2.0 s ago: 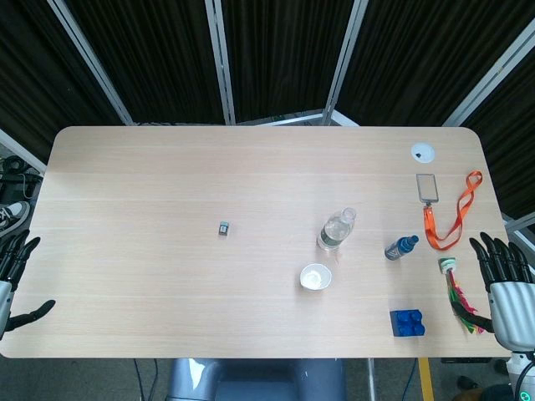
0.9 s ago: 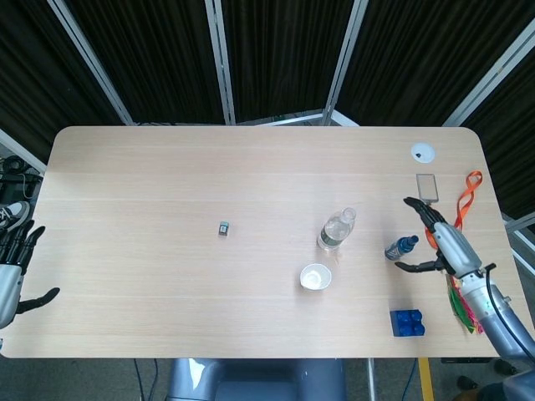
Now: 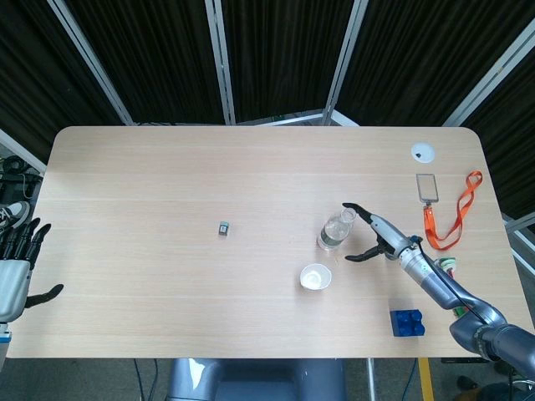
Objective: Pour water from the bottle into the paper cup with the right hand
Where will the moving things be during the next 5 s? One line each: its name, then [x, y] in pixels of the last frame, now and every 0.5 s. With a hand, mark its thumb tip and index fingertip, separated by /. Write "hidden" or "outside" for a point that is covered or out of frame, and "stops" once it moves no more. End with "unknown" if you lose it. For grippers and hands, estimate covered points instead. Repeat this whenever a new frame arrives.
clear plastic water bottle: [336, 230] [336, 230] [336, 230] [336, 229] [336, 226] [342, 225] [370, 236] [387, 248] [383, 253] [377, 248] [372, 244]
small blue-capped bottle: [401, 247] [401, 247] [401, 247] [401, 247] [401, 247] [401, 247] [401, 247] hidden [415, 250] hidden hidden
left robot hand: [63, 286]/[50, 224] [63, 283]/[50, 222] [63, 284]/[51, 223] [65, 285]/[54, 224] [67, 287]/[57, 226] [69, 289]/[60, 227] [72, 294]/[65, 232] [74, 297]/[68, 235] stops
right robot hand: [345, 257]/[343, 204] [333, 246]/[334, 196] [323, 245]/[325, 196] [322, 242]/[325, 200] [323, 238]/[324, 210] [328, 238]/[330, 215] [354, 251]/[356, 224] [373, 262]/[376, 234] [371, 268]/[370, 238] [367, 264]/[363, 234] [366, 258]/[359, 229]

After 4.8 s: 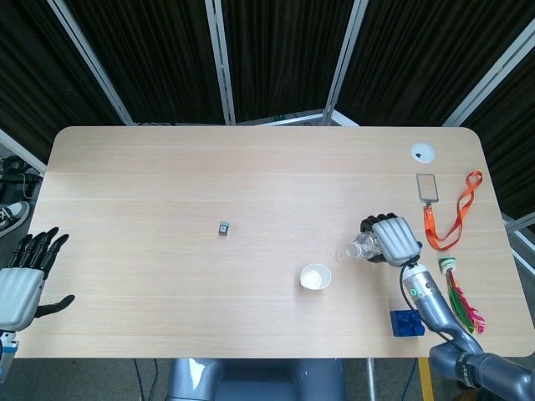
clear plastic water bottle: [374, 244] [368, 245] [362, 245] [359, 243] [357, 242] [356, 240] [357, 238] [358, 237] [357, 236] [351, 237] [341, 238]
right robot hand: [367, 258]/[361, 229] [365, 258]/[356, 229] [362, 257]/[350, 228] [358, 255]/[345, 228] [355, 254]/[342, 228] [353, 254]/[339, 228] [352, 253]/[339, 227] [352, 252]/[339, 226] [352, 251]/[340, 224] [346, 253]/[336, 224] [333, 253]/[331, 224]

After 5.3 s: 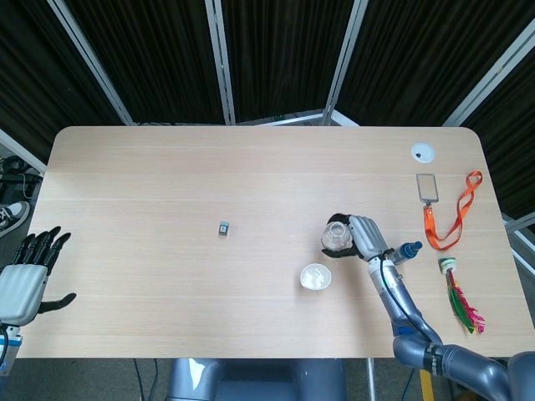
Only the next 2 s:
right robot hand: [323, 251]/[328, 222] [318, 245]/[324, 221] [319, 246]/[324, 217] [325, 250]/[333, 200] [336, 250]/[342, 195]

